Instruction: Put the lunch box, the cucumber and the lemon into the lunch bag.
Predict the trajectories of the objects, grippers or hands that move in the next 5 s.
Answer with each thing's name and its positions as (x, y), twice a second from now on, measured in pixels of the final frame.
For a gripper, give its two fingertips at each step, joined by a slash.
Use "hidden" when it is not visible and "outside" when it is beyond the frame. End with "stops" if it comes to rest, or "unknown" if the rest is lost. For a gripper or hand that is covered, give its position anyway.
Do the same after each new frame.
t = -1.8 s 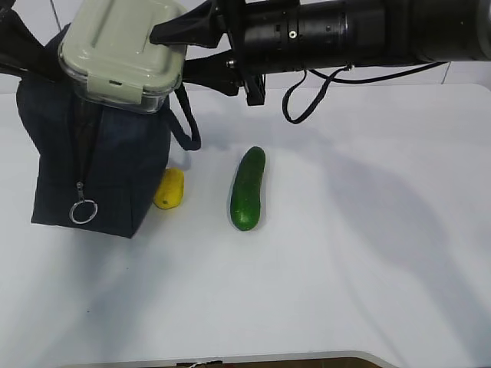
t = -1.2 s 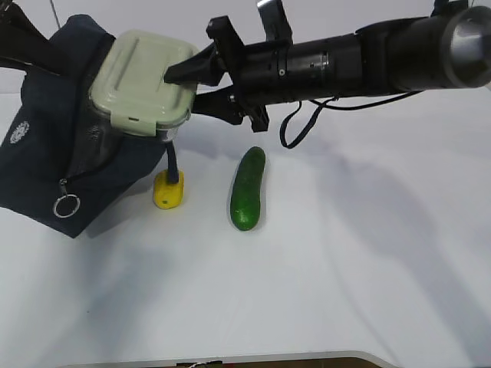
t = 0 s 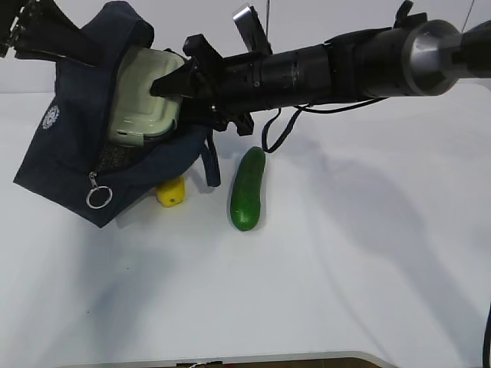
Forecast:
navy lunch bag: (106, 123) (107, 130) (98, 140) (92, 146) (92, 147) (90, 150) (88, 152) (86, 152) (84, 152) (81, 152) (78, 152)
lunch box with pale green lid: (142, 97) (139, 105) (124, 134) (117, 143) (118, 143) (116, 149) (113, 155) (109, 159) (106, 161) (103, 162) (100, 162)
yellow lemon: (170, 187) (171, 188) (178, 186) (177, 186) (177, 186) (180, 187) (183, 187) (181, 188) (174, 187) (166, 187) (159, 188)
robot's left gripper: (102, 61)/(103, 60) (113, 71)/(113, 71) (110, 78)/(110, 78) (107, 83)/(107, 82) (106, 84)/(106, 84) (101, 90)/(102, 90) (100, 91)/(101, 91) (84, 88)/(84, 88) (70, 87)/(71, 87) (52, 107)/(53, 106) (32, 109)/(33, 108)
robot's right gripper: (157, 91)/(174, 111) (151, 96)/(170, 114) (126, 125)/(145, 142) (123, 137)/(142, 153) (124, 135)/(144, 153) (123, 135)/(145, 153) (118, 127)/(141, 149) (109, 143)/(134, 159) (107, 128)/(135, 142) (148, 142)/(179, 145) (214, 161)/(247, 159)

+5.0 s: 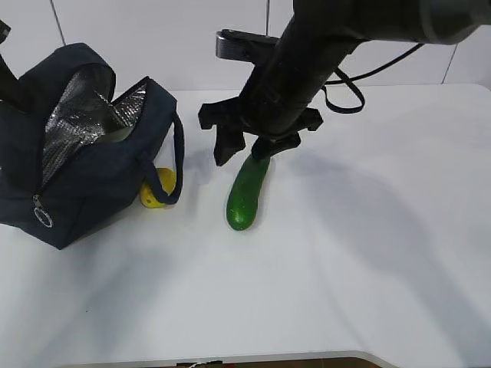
green cucumber: (247, 189) (247, 189) (247, 189) (247, 189) (247, 189) (250, 190) (254, 191) (264, 191) (222, 153) (180, 117) (126, 127)
robot's left gripper: (32, 109)/(33, 108) (32, 108)/(33, 108) (32, 108)/(33, 108) (32, 108)/(33, 108) (32, 108)/(33, 108) (32, 108)/(33, 108) (32, 109)/(32, 108) (32, 109)/(32, 108) (32, 109)/(32, 108) (34, 107)/(35, 106) (40, 102)/(41, 101)
robot's right gripper: (218, 160)/(251, 159) (229, 162)/(263, 160) (231, 164)/(265, 162) (237, 168)/(270, 166) (235, 171)/(268, 170) (235, 176)/(268, 176) (238, 189)/(270, 188) (252, 195)/(274, 193) (246, 154)/(270, 151) (161, 111)/(186, 120) (111, 111)/(134, 127)

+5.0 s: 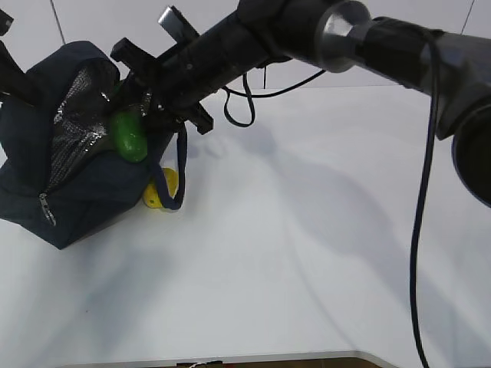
navy lunch bag: (80, 151) (81, 151) (81, 151) (76, 150) (60, 150) (41, 153) (27, 156) stops
lunch box with pale green lid: (100, 163) (101, 163) (103, 163) (99, 163) (84, 159) hidden hidden hidden hidden hidden hidden
green cucumber: (126, 127) (114, 120) (95, 132) (77, 145) (61, 153) hidden hidden hidden hidden hidden hidden
robot's left gripper: (40, 102)/(41, 101) (42, 100)/(43, 99) (43, 99)/(43, 98) (35, 98)/(35, 97) (1, 101)/(1, 101) outside outside stops
robot's right gripper: (111, 111)/(134, 127) (104, 100)/(122, 119) (98, 100)/(125, 127) (91, 109)/(119, 134) (80, 88)/(111, 110) (128, 115)/(162, 124) (132, 83)/(168, 92) (153, 102)/(188, 102) (143, 146)/(178, 142) (150, 163)/(185, 158) (145, 170)/(179, 165)

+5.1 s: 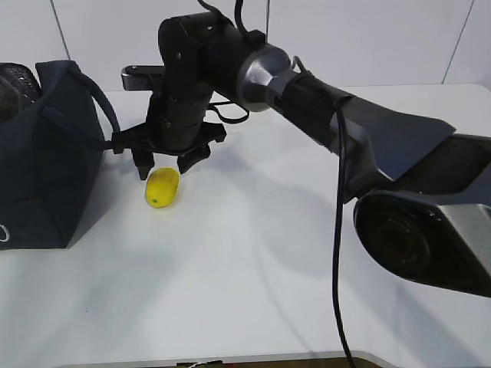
navy lunch bag: (27, 157) (27, 157) (27, 157) (27, 157) (27, 156) (28, 154) (29, 152) (37, 149) (43, 147) stops
yellow lemon: (162, 188) (167, 183) (167, 182) (168, 180) (133, 147) (83, 115) (21, 78) (21, 67) (46, 89) hidden hidden
robot's right gripper: (146, 173)/(180, 168) (148, 182)/(182, 176) (153, 182)/(181, 177) (158, 182)/(180, 178) (133, 108)/(158, 106) (71, 105)/(99, 111) (12, 57)/(41, 71) (16, 48)/(43, 61) (37, 68)/(72, 78) (41, 72)/(85, 84) (78, 77)/(116, 79)

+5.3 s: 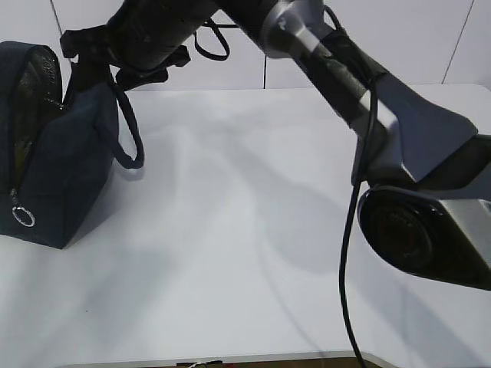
navy lunch bag: (42, 148) (42, 148) (43, 148) (51, 147) (77, 139) (101, 127) (116, 104) (117, 105) (143, 121) (199, 131) (232, 151)
robot's left gripper: outside outside outside outside (39, 86)/(39, 86) (67, 77)/(67, 77) (73, 49)/(74, 48) (88, 49)/(88, 48) (98, 52)/(98, 51) (155, 66)/(156, 65) (191, 101)/(191, 100)
robot's right gripper: (84, 82)/(121, 82) (85, 96)/(121, 97) (87, 100)/(114, 101) (96, 112)/(102, 112) (135, 110)/(136, 110) (139, 66)/(140, 66) (147, 24)/(148, 24) (142, 49)/(143, 49) (194, 65)/(195, 64) (255, 61)/(256, 60) (277, 68)/(278, 67)

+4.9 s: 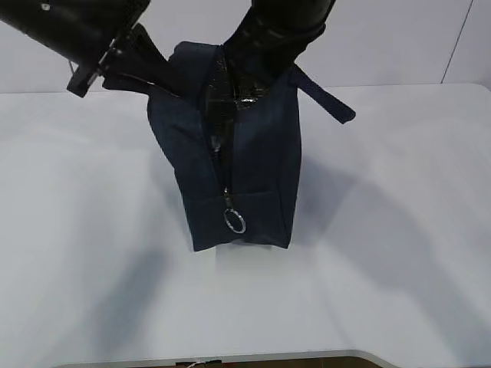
navy lunch bag: (232, 147) (232, 164) (230, 167) (237, 169) (244, 171) (252, 173) stops
robot's left gripper: (188, 94)/(189, 93) (195, 115)/(196, 115) (188, 122)/(189, 121) (183, 130)/(192, 124) (189, 116)/(207, 97) (191, 106)/(208, 87) (122, 85)/(142, 76) (67, 24)/(88, 15) (37, 17)/(55, 10) (22, 134)/(40, 135) (2, 138)/(20, 141)
robot's right gripper: (277, 66)/(277, 66) (274, 89)/(275, 89) (272, 99)/(276, 95) (265, 100)/(284, 85) (267, 72)/(297, 50) (277, 11)/outside outside (406, 20)/outside (371, 125)/(410, 99) (339, 176)/(375, 150) (312, 195)/(344, 165)

